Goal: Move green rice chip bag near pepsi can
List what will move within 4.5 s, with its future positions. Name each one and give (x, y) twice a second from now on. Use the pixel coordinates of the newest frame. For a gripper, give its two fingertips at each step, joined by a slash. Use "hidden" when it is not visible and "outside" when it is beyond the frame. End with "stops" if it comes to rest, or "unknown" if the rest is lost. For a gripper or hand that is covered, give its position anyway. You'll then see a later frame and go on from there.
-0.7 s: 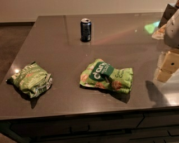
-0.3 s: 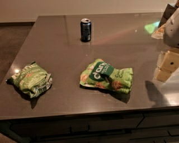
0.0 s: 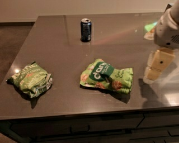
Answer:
green Dang rice chip bag: (106, 77) (106, 77) (106, 77) (106, 77) (106, 76) (104, 71) (103, 57) (101, 44) (101, 41) (101, 42)
robot gripper: (147, 82)/(145, 37) (128, 85)/(128, 45) (118, 88)/(121, 51) (115, 90)/(118, 57) (114, 88)/(117, 62) (112, 81)/(114, 69) (108, 63)/(110, 59) (105, 49)/(107, 45) (104, 46)/(106, 42) (103, 46)/(105, 42)

